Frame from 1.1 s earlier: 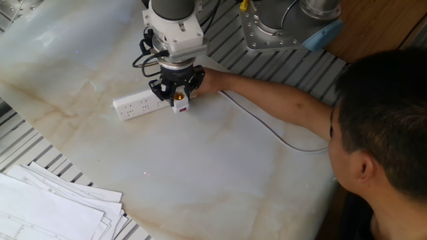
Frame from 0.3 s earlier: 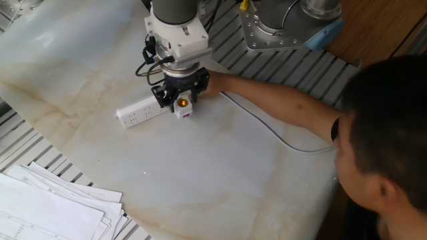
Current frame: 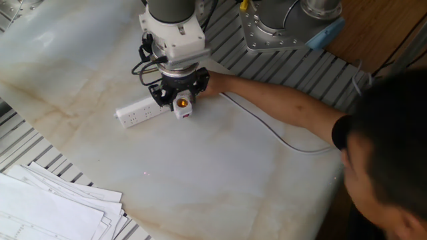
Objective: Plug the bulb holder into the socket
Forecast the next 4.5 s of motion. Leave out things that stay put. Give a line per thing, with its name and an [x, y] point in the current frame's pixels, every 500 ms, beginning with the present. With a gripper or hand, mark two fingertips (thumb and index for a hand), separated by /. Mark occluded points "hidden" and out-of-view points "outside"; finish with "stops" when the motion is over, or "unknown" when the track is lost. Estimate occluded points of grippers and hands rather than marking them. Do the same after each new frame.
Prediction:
white bulb holder: [183, 108] [181, 109] hidden [181, 114] [181, 114] stops
human hand: [196, 96]/[196, 76] [196, 97]/[192, 77] [195, 102]/[191, 81] [198, 105]/[199, 85] [198, 106]/[201, 86] [199, 108]/[202, 87] [204, 109]/[206, 90] [231, 117]/[226, 104] [232, 120]/[228, 111] [234, 123]/[229, 117]
gripper: [191, 102]/[175, 107] [185, 104]/[185, 104] [175, 121]/[175, 121] [166, 131]/[166, 131] [166, 131]/[166, 131] [159, 134]/[159, 134] [157, 132]/[157, 131] [165, 124]/[165, 123] [168, 125]/[168, 125] [170, 122]/[170, 121]

